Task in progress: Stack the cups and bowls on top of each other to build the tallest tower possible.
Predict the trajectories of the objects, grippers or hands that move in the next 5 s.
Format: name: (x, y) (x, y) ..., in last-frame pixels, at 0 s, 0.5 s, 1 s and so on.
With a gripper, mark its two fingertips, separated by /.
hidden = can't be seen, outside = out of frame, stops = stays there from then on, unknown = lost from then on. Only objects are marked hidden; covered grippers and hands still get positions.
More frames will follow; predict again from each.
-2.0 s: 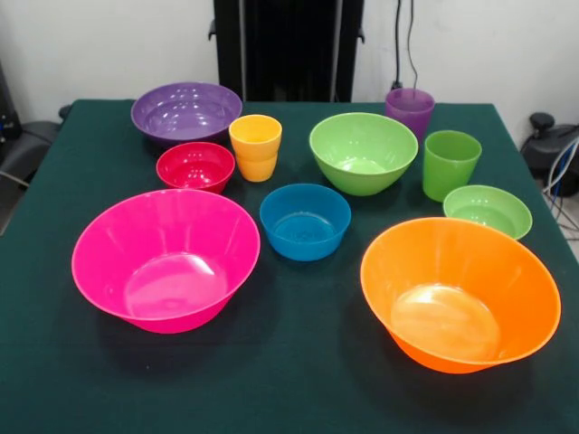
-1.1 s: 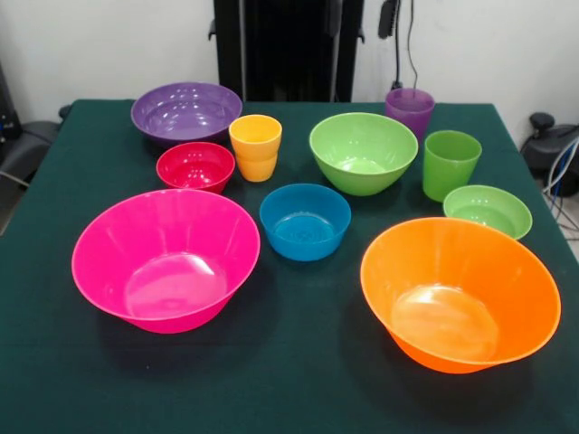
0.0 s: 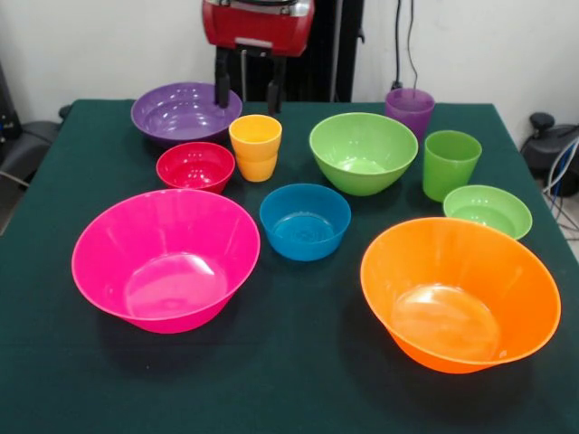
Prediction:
gripper: (269, 113)/(231, 107) (243, 125)/(205, 119) (272, 140)/(233, 137) (326, 147)/(285, 147) (347, 159)/(307, 161) (347, 166)/(307, 169) (349, 167)/(310, 170) (350, 167)/(310, 171) (350, 169)/(310, 172) (351, 172)/(312, 175) (361, 193)/(322, 196)

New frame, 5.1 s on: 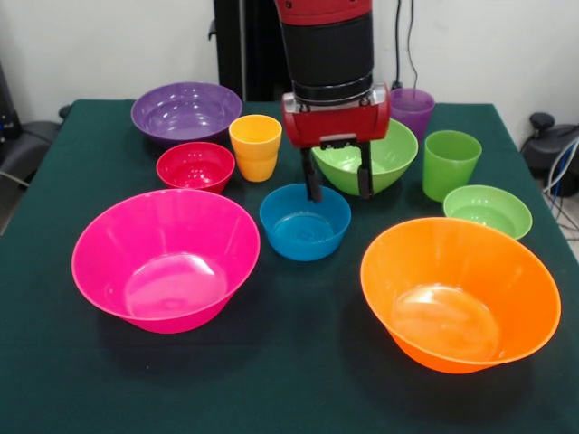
blue translucent bowl: (305, 222) (305, 222) (305, 222) (305, 222) (305, 222) (303, 222) (298, 220) (294, 219) (293, 219) (292, 219) (287, 218)
gripper: (362, 195)/(324, 198) (370, 200)/(333, 204) (371, 203)/(335, 206) (362, 218)/(328, 221) (355, 222)/(323, 224) (351, 227)/(319, 229) (345, 233)/(314, 234) (341, 233)/(310, 235) (341, 234)/(310, 235) (340, 234)/(309, 234) (336, 232)/(305, 232)

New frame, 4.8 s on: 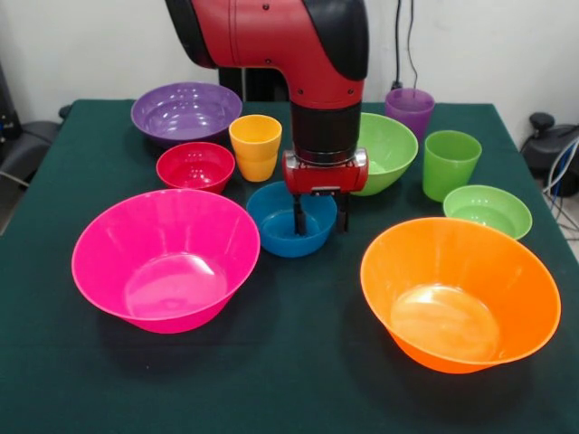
blue translucent bowl: (291, 219) (281, 217) (275, 216) (269, 216) (267, 216) (270, 204) (284, 176) (303, 157) (313, 148) (275, 136) (231, 134)
gripper: (340, 233)/(309, 234) (330, 229)/(299, 230) (327, 223)/(298, 224) (312, 219)/(308, 219) (309, 219)/(309, 219) (311, 209)/(311, 209) (329, 177)/(329, 177) (352, 155)/(352, 155) (364, 147)/(364, 147) (323, 137)/(323, 137) (283, 137)/(283, 137)

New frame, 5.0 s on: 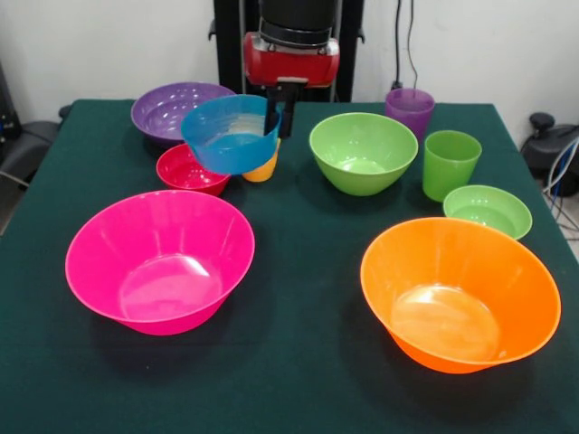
blue translucent bowl: (231, 134) (201, 139) (185, 147) (183, 151) (185, 154) (173, 152) (176, 156) (177, 153) (178, 151) (180, 150) (187, 153)
small red bowl: (195, 169) (195, 169) (195, 169) (195, 169) (195, 169) (195, 169) (185, 172) (182, 170) (181, 168) (184, 168) (190, 170)
gripper: (293, 135)/(293, 135) (269, 141)/(269, 141) (237, 146)/(237, 146) (231, 155)/(231, 155) (232, 156)/(232, 156) (229, 156)/(229, 156) (222, 154)/(222, 154) (222, 157)/(222, 157) (220, 156)/(220, 156) (222, 158)/(222, 158) (228, 162)/(228, 162)

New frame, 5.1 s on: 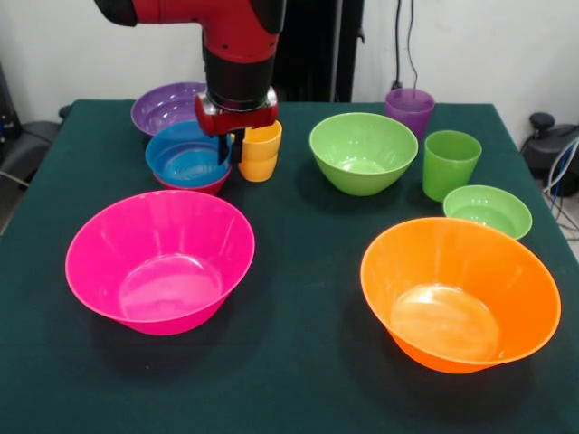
blue translucent bowl: (188, 154) (189, 154) (189, 154) (190, 154) (194, 151) (197, 151) (193, 153) (194, 154) (192, 156) (191, 158) (185, 130)
gripper: (232, 164)/(232, 164) (233, 165)/(233, 165) (233, 165)/(233, 165) (235, 165)/(232, 165) (253, 164)/(227, 170) (255, 164)/(229, 170) (254, 164)/(228, 170) (256, 164)/(229, 169) (239, 164)/(238, 164) (237, 163)/(237, 163) (232, 130)/(232, 130)

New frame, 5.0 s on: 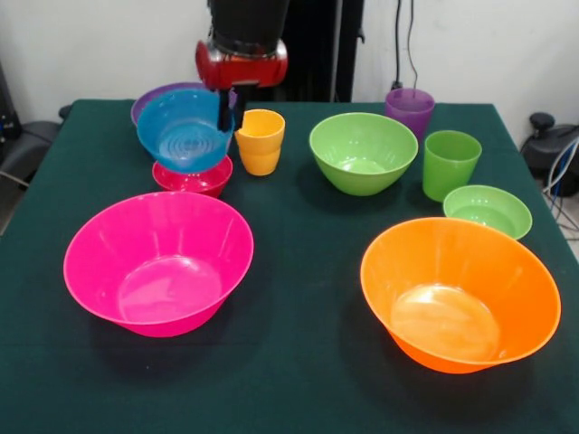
blue translucent bowl: (185, 130) (211, 85) (257, 81) (307, 91) (309, 92) (284, 87) (282, 90) (272, 106) (264, 122) (282, 133) (277, 141)
gripper: (232, 127)/(232, 127) (259, 82)/(259, 82) (310, 72)/(310, 72) (366, 80)/(366, 80) (347, 81)/(347, 81) (320, 79)/(320, 79) (319, 81)/(319, 81) (311, 99)/(311, 99) (305, 113)/(305, 113) (336, 118)/(336, 118) (333, 133)/(333, 133)

